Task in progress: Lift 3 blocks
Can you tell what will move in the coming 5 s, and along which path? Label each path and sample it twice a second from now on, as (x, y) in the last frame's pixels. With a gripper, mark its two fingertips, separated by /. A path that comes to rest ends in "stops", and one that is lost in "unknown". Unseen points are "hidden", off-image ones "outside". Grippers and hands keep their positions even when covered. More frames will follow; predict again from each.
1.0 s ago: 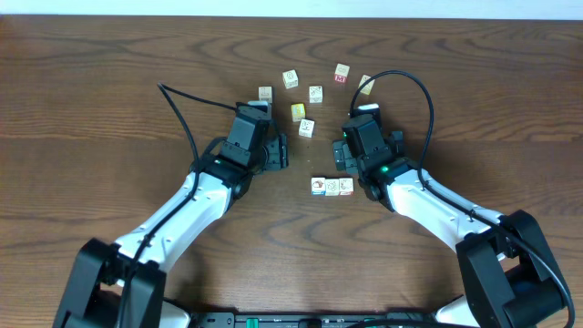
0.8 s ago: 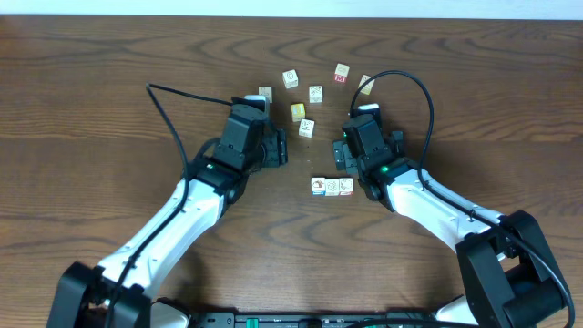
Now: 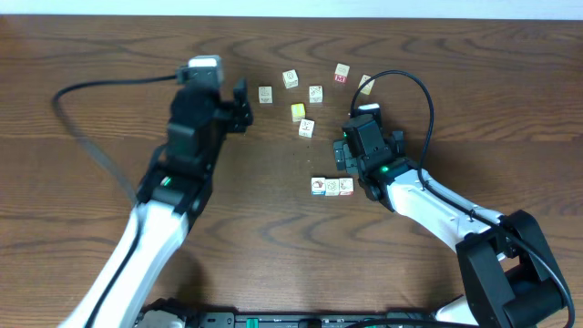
robot's left gripper: (203, 80)/(240, 80) (112, 126)/(156, 118) (116, 167)/(154, 158) (129, 182)/(163, 172) (141, 193)/(172, 181) stops
robot's right gripper: (345, 144)/(387, 138) (345, 144)/(387, 138) (345, 144)/(387, 138) (345, 144)/(387, 138) (345, 144)/(387, 138) (345, 145)/(387, 139) (369, 142)/(417, 140) (450, 150)/(504, 160) (453, 174)/(506, 182) (437, 183)/(487, 189) (437, 183)/(487, 189)

